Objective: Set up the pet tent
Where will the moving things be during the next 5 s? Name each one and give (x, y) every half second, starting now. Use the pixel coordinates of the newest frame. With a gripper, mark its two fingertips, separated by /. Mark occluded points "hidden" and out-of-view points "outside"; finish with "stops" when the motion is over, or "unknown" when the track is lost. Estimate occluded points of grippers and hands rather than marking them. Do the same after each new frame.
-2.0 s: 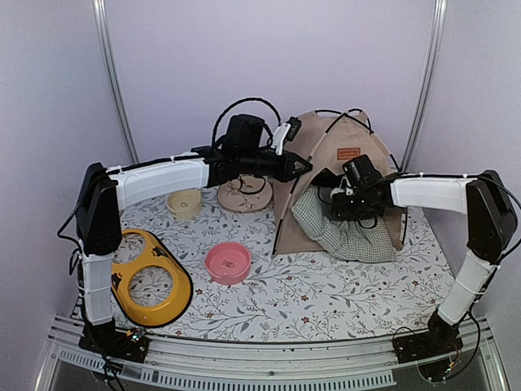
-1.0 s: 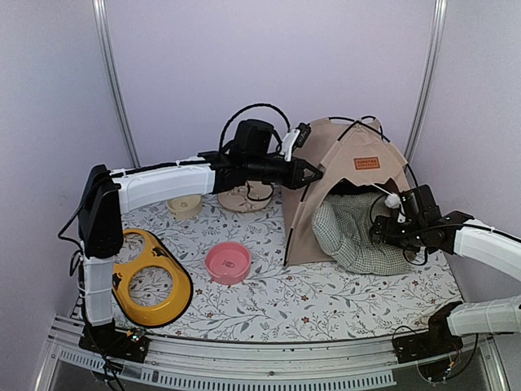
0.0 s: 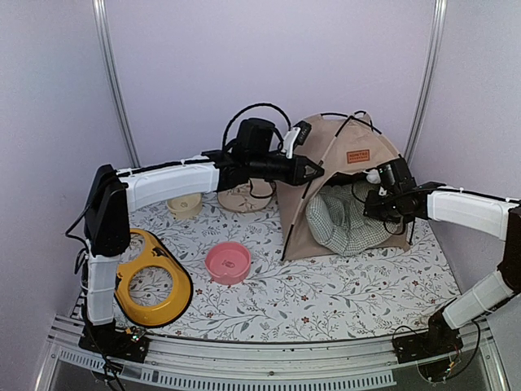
green checked cushion: (348, 218) (348, 215) (347, 216) (345, 215) (344, 216) (347, 221) (351, 223) (352, 223) (350, 222) (346, 220) (339, 212)
robot's left gripper: (321, 173)/(321, 173) (320, 173)/(321, 174) (307, 167)/(308, 167) (303, 165)/(304, 165) (307, 168)/(307, 168) (310, 172)/(311, 172) (316, 176)/(317, 176) (312, 171)/(313, 171) stops
robot's right gripper: (370, 209)/(371, 209) (366, 203)/(373, 204) (347, 207)/(365, 213) (331, 224)/(351, 227) (335, 245)/(356, 250) (336, 245)/(353, 259) (352, 237)/(371, 254) (353, 229)/(364, 232) (346, 233)/(362, 232) (343, 246)/(373, 250) (341, 224)/(342, 224)

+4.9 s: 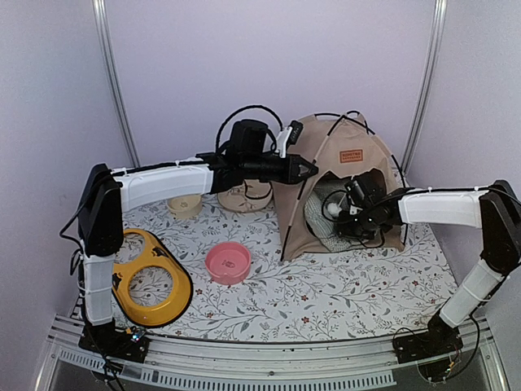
beige pet tent: (339, 188) (339, 190) (339, 188) (338, 187) (338, 187) (338, 187) (337, 186) (339, 185) (345, 182) (348, 180) (348, 179)
green checked cushion: (340, 215) (335, 205) (339, 210) (339, 208) (340, 207) (345, 208) (346, 209) (344, 210) (350, 205) (354, 202) (355, 202)
robot's left gripper: (315, 171)/(316, 172) (316, 176)/(317, 176) (309, 170)/(310, 170) (306, 168)/(307, 168) (308, 168)/(309, 168) (315, 170)/(315, 170) (308, 165)/(309, 165) (310, 164)/(310, 164) (325, 163)/(326, 163) (330, 162)/(335, 164) (290, 147)/(306, 151)
robot's right gripper: (340, 233)/(344, 234) (350, 196)/(351, 196) (336, 222)/(362, 227) (335, 225)/(361, 229) (318, 237)/(332, 239) (310, 216)/(317, 218) (312, 241)/(325, 242) (309, 213)/(321, 215) (339, 209)/(356, 213) (342, 190)/(364, 194) (324, 184)/(344, 184)

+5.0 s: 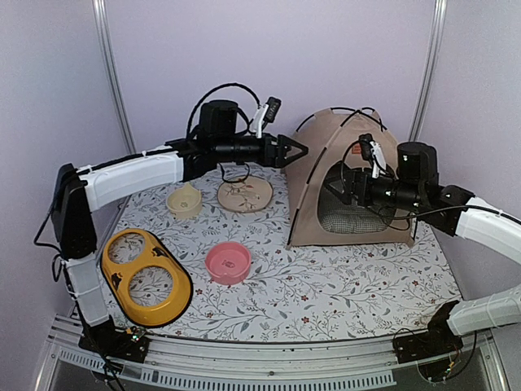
pink pet bowl: (228, 262) (228, 262) (228, 262) (228, 262) (229, 263) (232, 265) (247, 233) (269, 217) (280, 202) (284, 198) (290, 201)
yellow two-hole bowl stand: (147, 278) (147, 278) (147, 278) (147, 278) (148, 278) (151, 277) (165, 270) (185, 262) stops
robot's left gripper: (290, 147)/(306, 151) (215, 192)/(238, 188) (172, 252)/(199, 242) (158, 276)/(186, 263) (165, 285)/(191, 271) (182, 279)/(205, 264) (195, 268)/(216, 252) (224, 245)/(247, 231) (222, 254)/(246, 251) (215, 242)/(239, 244) (162, 227)/(189, 221)
robot's right gripper: (324, 184)/(344, 184) (272, 202)/(291, 195) (251, 247)/(270, 235) (241, 255)/(261, 246) (242, 254)/(256, 249) (245, 255)/(247, 254) (260, 228)/(262, 227) (288, 203)/(290, 203) (300, 190)/(302, 189) (304, 187)/(306, 186) (309, 187)/(311, 187)

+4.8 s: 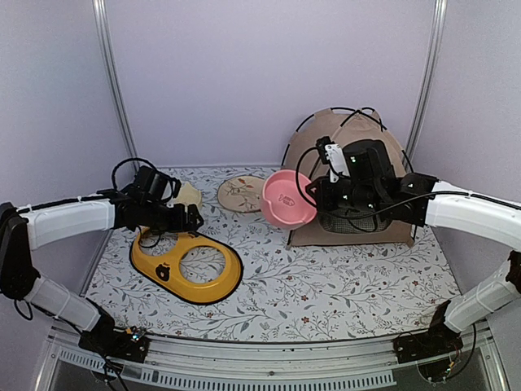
pink pet bowl: (288, 200) (293, 203) (294, 203) (297, 203) (297, 202) (284, 210) (265, 225) (256, 243) (249, 251) (246, 260) (248, 261)
yellow two-hole bowl stand: (186, 266) (186, 266) (187, 267) (191, 267) (201, 266) (213, 267) (221, 268) stops
robot's left gripper: (175, 226)/(203, 223) (167, 246)/(191, 237) (174, 253)/(199, 248) (181, 253)/(200, 253) (192, 255)/(206, 252) (202, 255)/(218, 251) (217, 253)/(232, 248) (209, 260)/(231, 251) (184, 247)/(208, 238) (178, 242)/(203, 233) (182, 239)/(207, 231)
robot's right gripper: (308, 188)/(310, 187) (312, 190)/(314, 190) (314, 191)/(316, 191) (316, 191)/(318, 190) (318, 190)/(320, 190) (303, 204)/(306, 203) (280, 214)/(282, 213) (272, 230)/(274, 229) (259, 240)/(261, 239) (261, 246)/(263, 245) (263, 247)/(265, 246)

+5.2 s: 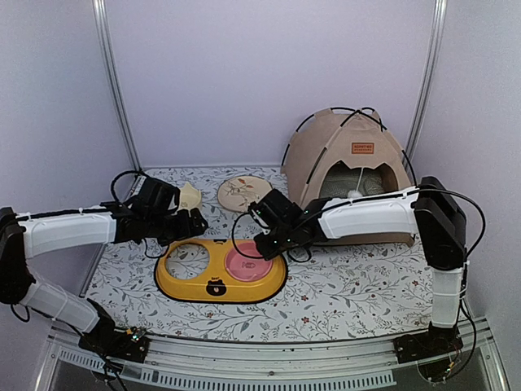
cream pet bowl: (184, 202) (184, 202) (184, 202) (184, 202) (184, 202) (183, 203) (191, 207) (191, 223) (188, 243) (186, 256) (186, 256)
robot's left gripper: (181, 233)/(207, 225) (165, 214)/(189, 203) (158, 204)/(180, 193) (165, 211)/(177, 206) (166, 208)/(170, 206) (166, 209)/(168, 209) (174, 206)/(175, 205) (176, 230)/(178, 230) (168, 255)/(170, 255) stops
robot's right gripper: (259, 249)/(269, 243) (251, 233)/(275, 222) (271, 207)/(302, 195) (318, 161)/(350, 157) (323, 162)/(355, 158) (315, 168)/(348, 163) (309, 174)/(342, 167) (300, 178)/(333, 170) (290, 176)/(324, 168) (288, 179)/(320, 171) (286, 182)/(318, 173)

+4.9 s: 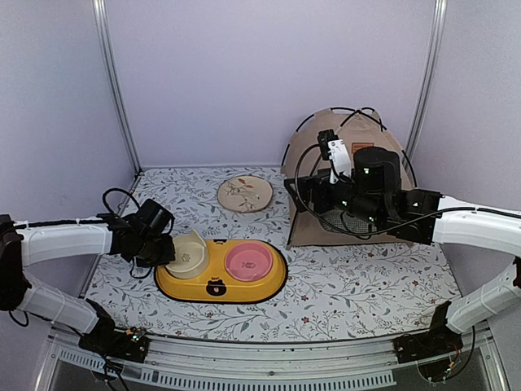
robot's left gripper: (166, 257)/(169, 257) (164, 256)/(173, 254) (167, 250)/(171, 249) (170, 257)/(173, 256) (174, 242)/(179, 241) (175, 210)/(187, 207) (159, 197)/(185, 189) (142, 194)/(168, 185) (127, 210)/(155, 204) (115, 205)/(143, 199) (110, 217)/(140, 214)
robot's right gripper: (286, 182)/(318, 173) (286, 182)/(318, 174) (286, 183)/(318, 174) (285, 183)/(317, 175) (296, 181)/(328, 176) (350, 196)/(379, 201) (387, 204)/(416, 210) (405, 208)/(433, 212) (402, 199)/(430, 202) (397, 198)/(424, 199) (396, 198)/(424, 199)

